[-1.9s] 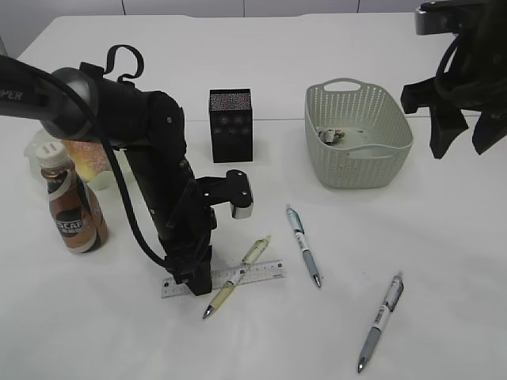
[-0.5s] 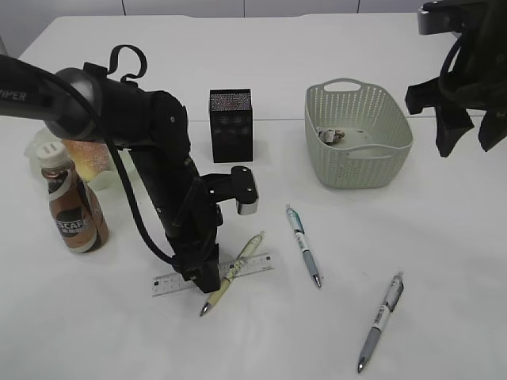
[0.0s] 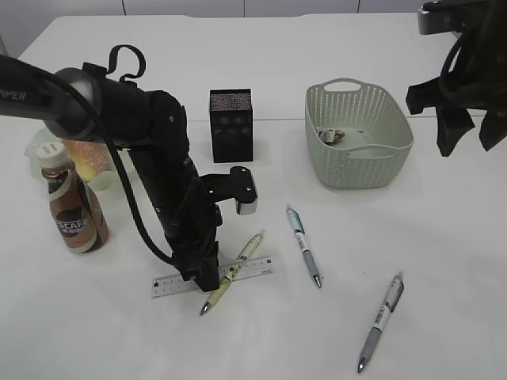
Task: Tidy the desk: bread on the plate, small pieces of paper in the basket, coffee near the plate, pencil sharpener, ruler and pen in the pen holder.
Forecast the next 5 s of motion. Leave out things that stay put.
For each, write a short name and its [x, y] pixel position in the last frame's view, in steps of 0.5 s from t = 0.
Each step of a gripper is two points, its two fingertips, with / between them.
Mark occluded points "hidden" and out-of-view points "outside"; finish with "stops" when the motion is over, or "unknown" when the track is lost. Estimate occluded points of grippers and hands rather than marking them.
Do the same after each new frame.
clear plastic ruler: [213, 277] [214, 277] [218, 276] [218, 276] [219, 276] [221, 275] [224, 273] [225, 271] [226, 267] [230, 269] [238, 260]
robot's left gripper: [206, 279]/[206, 293] [206, 279]/[207, 293] [211, 277]/[214, 290] [212, 276]/[215, 290] [212, 275]/[215, 290] [210, 275]/[213, 290] [214, 272]/[218, 286] [220, 266]/[225, 280] [220, 267]/[225, 280] [229, 266]/[234, 277] [236, 258]/[242, 268]

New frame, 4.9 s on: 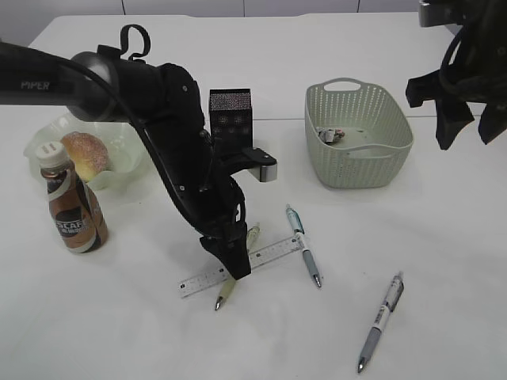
clear plastic ruler: [241, 267] [221, 227] [208, 170] [198, 104] [174, 47] [151, 5] hidden [177, 2] [202, 9] [224, 22] [228, 37]
robot's left gripper: [236, 263]/[242, 273] [218, 220]/[227, 226] [207, 173]/[220, 176] [197, 102]/[213, 102] [170, 37]/[189, 38] outside outside outside outside [219, 8]/[236, 10] [221, 28]/[238, 30]
robot's right gripper: [447, 143]/[482, 138] [447, 143]/[482, 138] [447, 143]/[482, 138] [447, 143]/[482, 138] [447, 143]/[482, 138] [447, 143]/[482, 138] [447, 143]/[482, 138] [448, 142]/[483, 137] [448, 142]/[483, 137] [442, 135]/[476, 130] [438, 131]/[473, 127]

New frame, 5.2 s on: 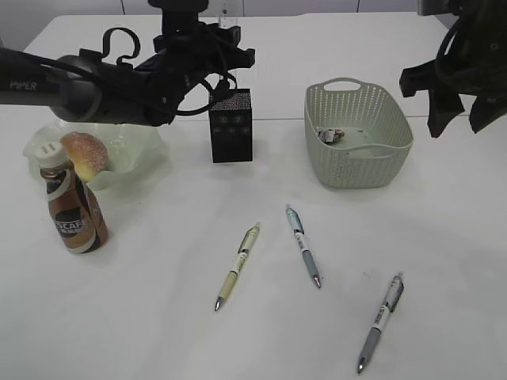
clear plastic ruler: [228, 40] [233, 46] [235, 54] [238, 62] [238, 63] [238, 63] [238, 62] [238, 62] [239, 66] [237, 86] [236, 110]
robot's left gripper: [223, 33]/[239, 35] [228, 49]/[243, 51] [230, 61]/[245, 64] [232, 72]/[247, 76] [232, 74]/[247, 78] [232, 74]/[247, 78] [233, 71]/[247, 74] [233, 71]/[247, 74] [233, 75]/[247, 79] [223, 77]/[247, 80] [221, 71]/[246, 74]
robot's right gripper: [438, 131]/[472, 126] [434, 125]/[468, 122] [433, 125]/[467, 121] [432, 123]/[466, 120] [431, 121]/[464, 117] [430, 120]/[464, 117] [430, 120]/[463, 117] [432, 123]/[466, 120] [435, 126]/[469, 122] [434, 127]/[468, 124] [430, 112]/[466, 110]

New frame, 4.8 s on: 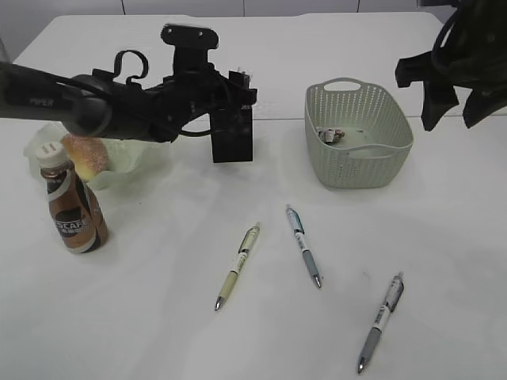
robot's left gripper: [222, 78]/[247, 81] [204, 61]/[231, 66] [102, 43]/[135, 56] outside/[28, 31] outside outside stops
robot's right gripper: [431, 124]/[465, 121] [417, 86]/[452, 86] [369, 82]/[401, 89] [344, 88]/[378, 91] [382, 172]/[418, 173] [399, 246]/[439, 255] [393, 268]/[431, 280] [384, 303]/[413, 310] [379, 304]/[402, 310] [374, 296]/[400, 304] [367, 311]/[392, 320]

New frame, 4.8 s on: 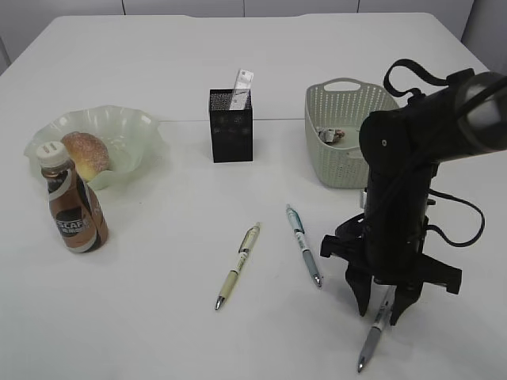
grey pen: [381, 321] [378, 321] [375, 321] [373, 321] [371, 321] [369, 321] [370, 322] [375, 301] [355, 200] [323, 106] [277, 44]
robot's right gripper: [368, 310]/[393, 318] [362, 305]/[386, 313] [356, 298]/[380, 304] [358, 301]/[382, 303] [353, 292]/[376, 294] [355, 293]/[374, 293] [362, 293]/[368, 293] [368, 281]/[374, 281] [350, 172]/[356, 172] [318, 67]/[324, 66] [278, 24]/[283, 23]

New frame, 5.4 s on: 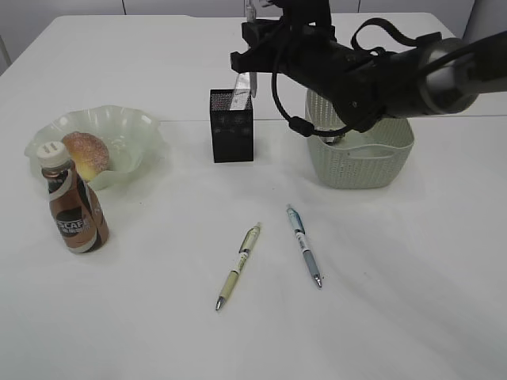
grey pen: [253, 47] [241, 43] [238, 66] [236, 100] [223, 112] stops
robot's right gripper: [254, 31]/[259, 30] [245, 29]/[249, 28] [241, 51]/[245, 50] [236, 56]/[252, 52] [243, 51]/[265, 45] [291, 66]/[319, 65] [293, 140]/[323, 143] [296, 191]/[323, 192] [283, 237]/[309, 234] stops

